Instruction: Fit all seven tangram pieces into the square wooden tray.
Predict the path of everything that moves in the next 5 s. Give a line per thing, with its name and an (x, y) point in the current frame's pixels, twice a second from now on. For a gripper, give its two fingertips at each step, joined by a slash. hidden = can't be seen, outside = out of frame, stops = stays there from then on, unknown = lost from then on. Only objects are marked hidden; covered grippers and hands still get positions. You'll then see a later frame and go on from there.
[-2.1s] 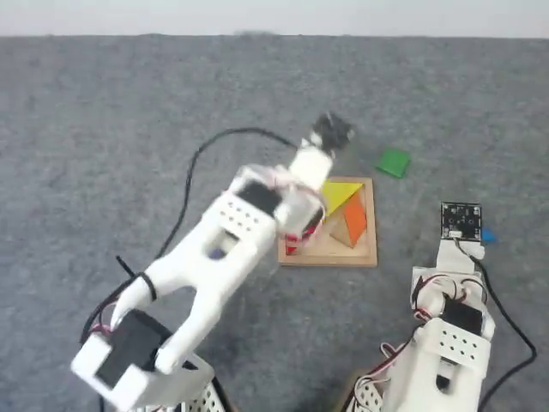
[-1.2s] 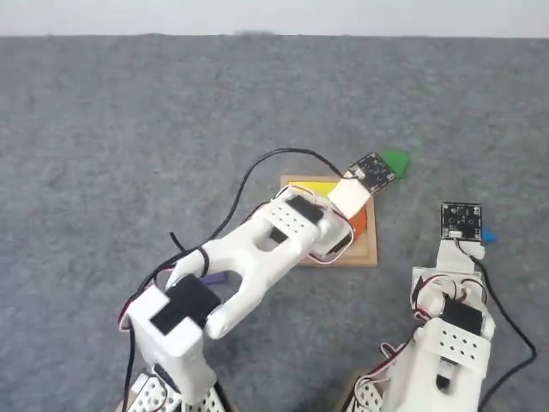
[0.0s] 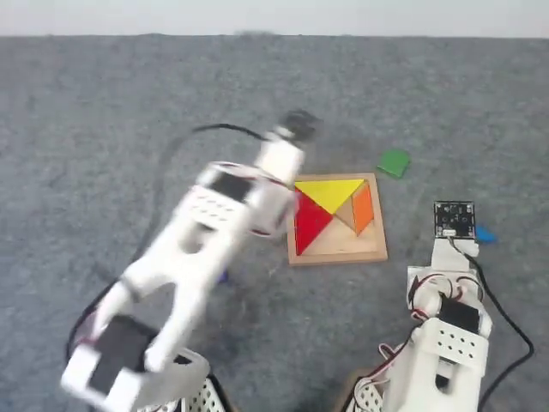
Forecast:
left gripper: (264, 209)/(276, 215) (207, 209)/(226, 209) (149, 210)/(176, 203) (146, 207)/(172, 200) (142, 204)/(169, 197) stops
right gripper: (428, 288)/(447, 290) (415, 258)/(435, 255) (401, 227)/(424, 220) (394, 202)/(411, 184) (387, 176)/(398, 148) (389, 174)/(401, 154) (404, 142)/(419, 126) (364, 201)/(380, 186) (351, 214)/(367, 199) (338, 228)/(354, 212) (325, 241)/(341, 225)

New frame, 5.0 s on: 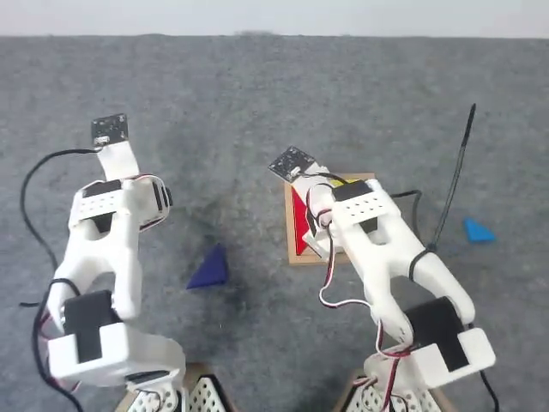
left gripper: (142, 204)/(169, 197) (142, 204)/(169, 197) (142, 204)/(169, 197) (142, 204)/(169, 197) (142, 204)/(169, 197) (147, 208)/(173, 203) (168, 227)/(195, 229) (190, 246)/(216, 255) (200, 263)/(227, 279) (206, 274)/(233, 295) (207, 268)/(229, 285)
right gripper: (325, 241)/(341, 225) (343, 256)/(362, 240) (354, 266)/(374, 251) (350, 261)/(369, 247) (346, 253)/(365, 240) (351, 249)/(371, 237) (358, 258)/(379, 248) (366, 268)/(387, 259) stops

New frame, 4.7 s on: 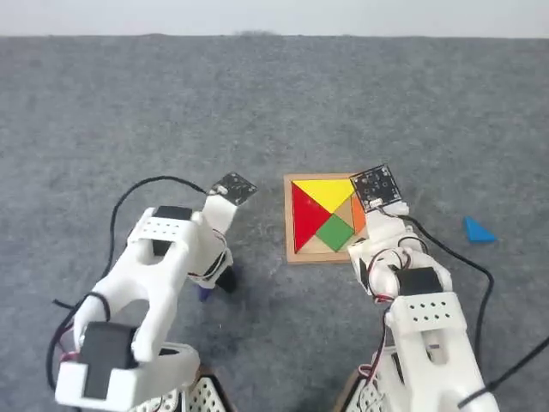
small blue triangle: (478, 233) (478, 233) (478, 233) (478, 233) hidden hidden hidden hidden hidden hidden (308, 240)
left gripper: (206, 269)/(232, 288) (208, 267)/(227, 283) (199, 245)/(214, 257) (198, 219)/(214, 225) (198, 218)/(215, 222) (199, 218)/(216, 222) (199, 219)/(216, 222) (198, 219)/(215, 222) (172, 213)/(189, 214) (135, 207)/(152, 205) (128, 208)/(145, 204)
right gripper: (367, 270)/(389, 261) (367, 270)/(389, 261) (367, 270)/(389, 261) (413, 270)/(433, 257) (448, 271)/(464, 252) (459, 259)/(473, 242) (470, 247)/(481, 232) (469, 217)/(480, 205) (370, 207)/(379, 192) (312, 237)/(316, 221) (311, 247)/(311, 230)

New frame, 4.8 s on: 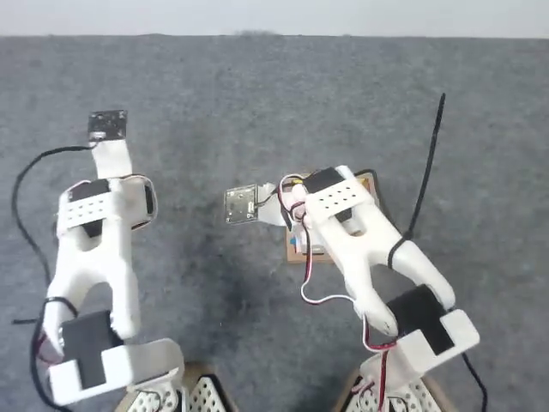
right gripper: (311, 245)/(311, 229) (312, 248)/(311, 232) (314, 249)/(312, 233) (315, 243)/(314, 225) (316, 237)/(315, 218) (320, 249)/(318, 231) (317, 247)/(316, 229) (315, 247)/(314, 229) (313, 247)/(312, 229) (312, 240)/(314, 222) (357, 251)/(367, 238)

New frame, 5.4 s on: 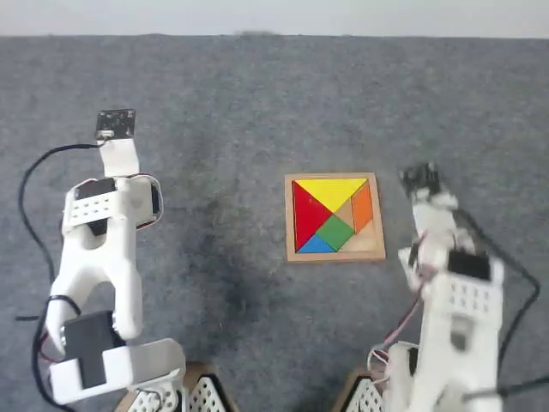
left gripper: (134, 206)/(151, 203) (134, 206)/(151, 203) (171, 199)/(187, 201) (261, 200)/(274, 210) (330, 217)/(340, 232) (341, 220)/(352, 233) (345, 220)/(359, 231) (335, 209)/(349, 220) (324, 199)/(341, 210) (323, 197)/(341, 208) (339, 209)/(356, 222)
right gripper: (416, 271)/(433, 266) (430, 314)/(448, 312) (436, 318)/(454, 318) stops

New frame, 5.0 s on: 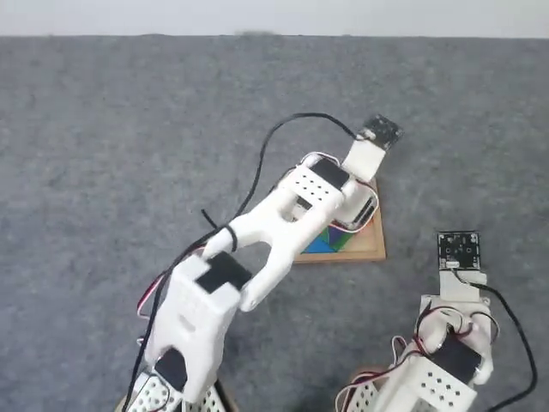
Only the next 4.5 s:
dark purple triangle: (341, 223) (340, 224) (336, 223) (330, 223) (329, 235) (330, 236) (331, 234) (332, 232) (335, 229) (337, 226)
left gripper: (339, 209)/(356, 222) (337, 209)/(353, 221) (330, 207)/(346, 220) (327, 213)/(343, 227) (338, 219)/(352, 231) (332, 225)/(345, 236) (321, 231)/(334, 242) (311, 237)/(323, 248) (339, 226)/(351, 238) (368, 216)/(380, 228)

